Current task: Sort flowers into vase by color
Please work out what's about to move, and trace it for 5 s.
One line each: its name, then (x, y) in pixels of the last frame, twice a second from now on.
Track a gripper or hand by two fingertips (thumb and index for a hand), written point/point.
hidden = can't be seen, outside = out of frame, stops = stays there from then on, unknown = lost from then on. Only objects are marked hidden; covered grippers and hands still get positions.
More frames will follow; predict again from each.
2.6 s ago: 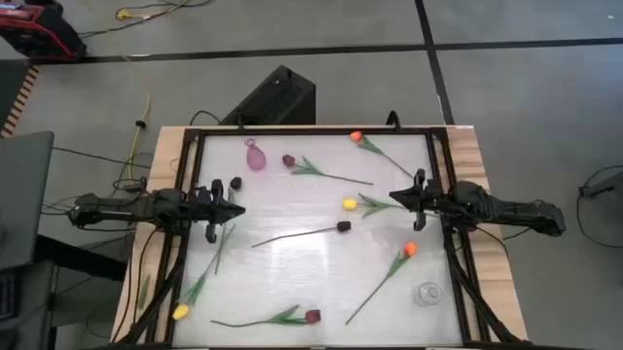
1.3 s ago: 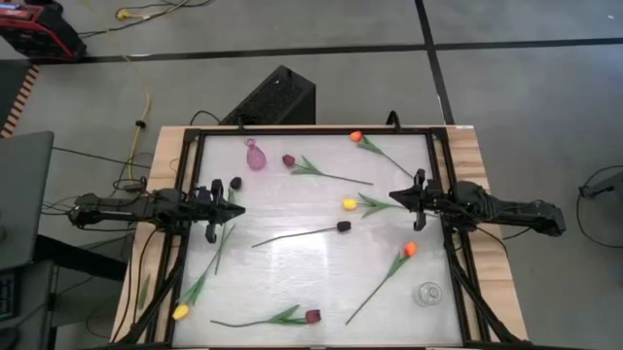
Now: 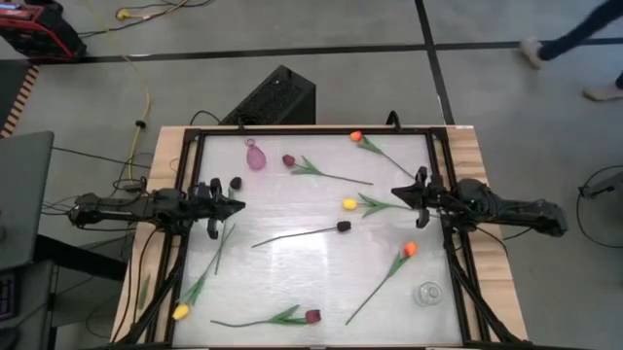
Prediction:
dark red tulip: (320, 172) (320, 172) (320, 172) (320, 172) (320, 172) (320, 172) (320, 172) (320, 172) (316, 170) (306, 160) (273, 119)
robot's left gripper: (245, 205)/(245, 206) (243, 191)/(243, 191) (254, 195)/(254, 196) stops
robot's right gripper: (391, 191)/(391, 190) (376, 190)/(376, 188) (342, 202)/(343, 198) (338, 182)/(340, 178) (339, 182)/(341, 178) (343, 181)/(343, 181) (332, 179)/(333, 177) (338, 176)/(341, 168) (346, 183)/(346, 182) (321, 167)/(321, 167) (276, 136)/(276, 136)

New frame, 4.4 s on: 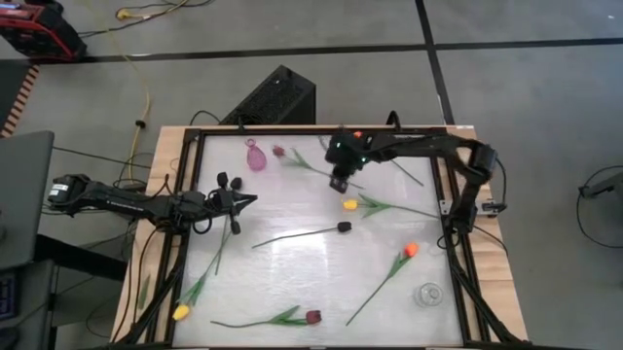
dark red tulip: (312, 168) (279, 127) (251, 93) (243, 88) (243, 89) (241, 100) (250, 127) (255, 142) stops
robot's right gripper: (330, 174)/(330, 174) (283, 140)/(283, 140) (252, 119)/(252, 119) (246, 114)/(246, 114) (246, 115)/(246, 115) (244, 121)/(245, 119) (247, 132)/(252, 123) (283, 147)/(289, 136) (340, 187)/(346, 176) (349, 246)/(353, 232) (296, 276)/(293, 260)

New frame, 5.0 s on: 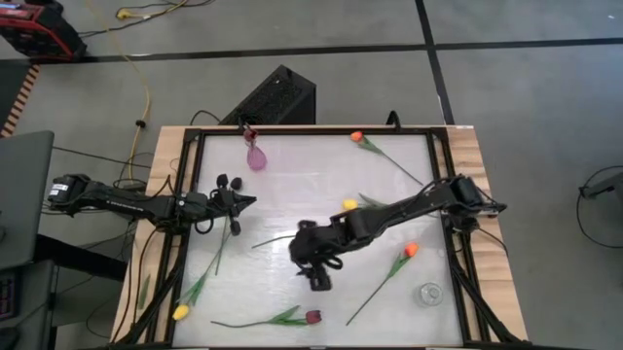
dark red tulip: (274, 320) (274, 320) (274, 320) (274, 320) (274, 321) (277, 312) (288, 286) (296, 270) stops
robot's right gripper: (296, 276)/(293, 260) (272, 312)/(268, 296) (258, 338)/(257, 322) (262, 328)/(263, 311) (271, 328)/(270, 314) (272, 321)/(272, 319) (294, 282)/(293, 281) (296, 273)/(290, 265) (279, 270)/(290, 259) (277, 264)/(291, 267) (281, 262)/(292, 269)

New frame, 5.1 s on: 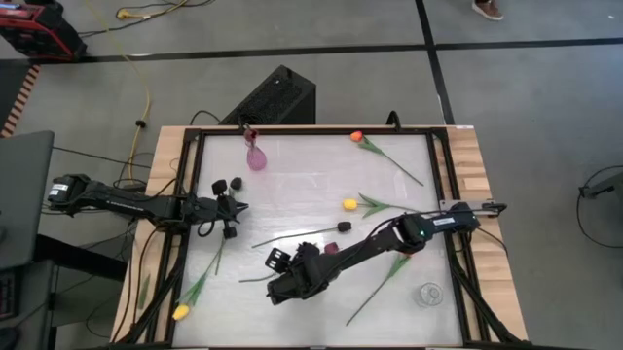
dark red tulip: (293, 267) (293, 267) (293, 268) (293, 240) (288, 186) (277, 117) (265, 72) (259, 75) (252, 87) (246, 101) (245, 111)
robot's right gripper: (281, 262)/(292, 269) (282, 259)/(294, 267) (289, 255)/(293, 258) (285, 243)/(286, 243) (291, 186)/(292, 185) (281, 127)/(281, 127) (265, 80)/(265, 80) (257, 87)/(257, 87) (252, 98)/(252, 98) (245, 108)/(245, 108) (246, 109)/(246, 109)

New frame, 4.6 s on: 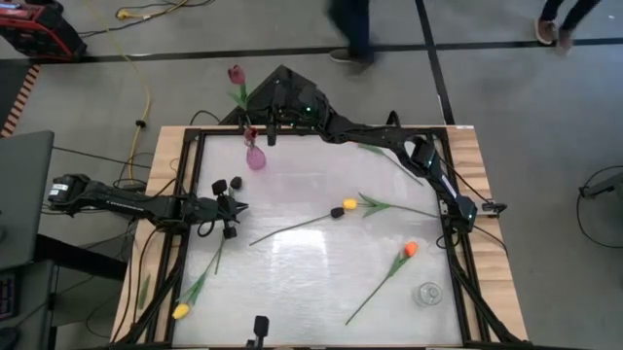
dark red tulip: (244, 104) (246, 113) (247, 122) (248, 130) (250, 135) stops
black leafless tulip: (304, 224) (304, 224) (304, 224) (304, 224) (304, 224) (304, 224) (304, 224) (304, 224) (304, 224) (302, 203) (301, 182)
human hand: outside outside outside (271, 348)/(269, 342) (283, 348)/(282, 338) outside outside outside outside outside outside
robot's right gripper: (245, 110)/(245, 110) (246, 111)/(246, 111) (245, 122)/(246, 119) (247, 125)/(249, 118) (264, 125)/(267, 115) (291, 149)/(298, 144) (299, 217)/(305, 208) (291, 234)/(289, 222) (301, 230)/(300, 219) (304, 227)/(304, 226) (301, 175)/(301, 175)

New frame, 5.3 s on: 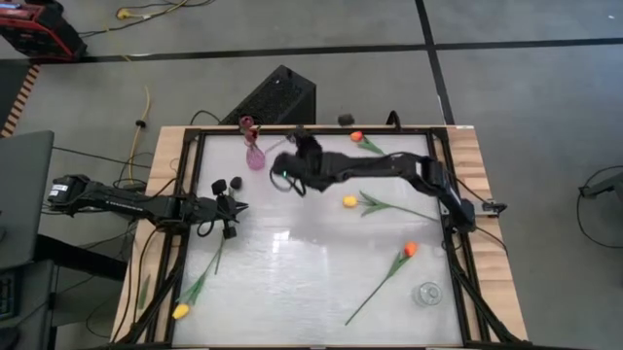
black leafless tulip: (310, 132) (308, 103) (291, 87) (282, 90) (278, 90) (276, 90) (273, 90) (269, 90) (265, 96) (261, 118) (264, 117)
human hand: outside outside (294, 348)/(301, 343) (282, 348)/(292, 342) (277, 347)/(289, 341) (275, 346)/(287, 340) (271, 346)/(285, 337) (266, 345)/(284, 332) (271, 348)/(278, 337) (271, 348)/(281, 341) (273, 344)/(291, 336)
robot's right gripper: (309, 129)/(309, 129) (308, 101)/(308, 101) (289, 85)/(289, 85) (277, 91)/(277, 91) (276, 95)/(276, 95) (273, 93)/(273, 93) (271, 92)/(271, 92) (265, 97)/(265, 97) (259, 102)/(258, 102) (256, 107)/(252, 108) (264, 104)/(258, 97)

